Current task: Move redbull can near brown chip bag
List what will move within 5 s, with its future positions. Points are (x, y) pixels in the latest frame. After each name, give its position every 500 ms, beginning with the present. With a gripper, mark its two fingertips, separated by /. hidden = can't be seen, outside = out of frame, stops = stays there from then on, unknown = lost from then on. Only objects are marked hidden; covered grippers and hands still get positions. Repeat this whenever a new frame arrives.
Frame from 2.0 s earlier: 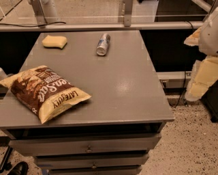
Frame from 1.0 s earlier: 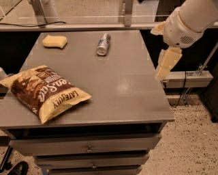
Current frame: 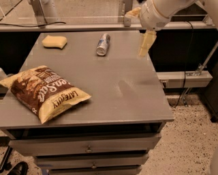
robot gripper with yellow fingers: (126, 16)/(141, 58) (125, 16)/(141, 58) (121, 15)/(140, 56) (112, 16)/(135, 52) (99, 18)/(126, 50) (88, 22)/(117, 50) (80, 31)/(112, 52) (82, 35)/(116, 51) (85, 40)/(116, 52) (91, 48)/(110, 54) (92, 48)/(104, 52)

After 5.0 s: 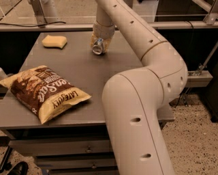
silver and blue Red Bull can: (100, 44) (104, 40) (108, 36) (105, 41) (97, 42) (97, 53) (96, 65) (93, 69) (89, 72) (89, 75) (89, 75)
robot gripper with yellow fingers: (92, 48)/(104, 52) (96, 45)/(108, 50) (100, 42)/(113, 47) (97, 47)/(111, 51) (89, 48)/(105, 51) (88, 60)/(105, 61) (87, 72)/(105, 72) (84, 75)/(102, 76) (80, 79)/(97, 79) (80, 81)/(98, 83) (79, 82)/(99, 83)

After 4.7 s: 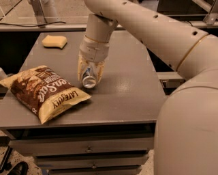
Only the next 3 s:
robot gripper with yellow fingers: (80, 82)/(98, 83) (79, 82)/(99, 83) (75, 75)/(105, 78) (71, 65)/(113, 72) (67, 55)/(121, 65) (81, 31)/(133, 53) (96, 8)/(144, 41)

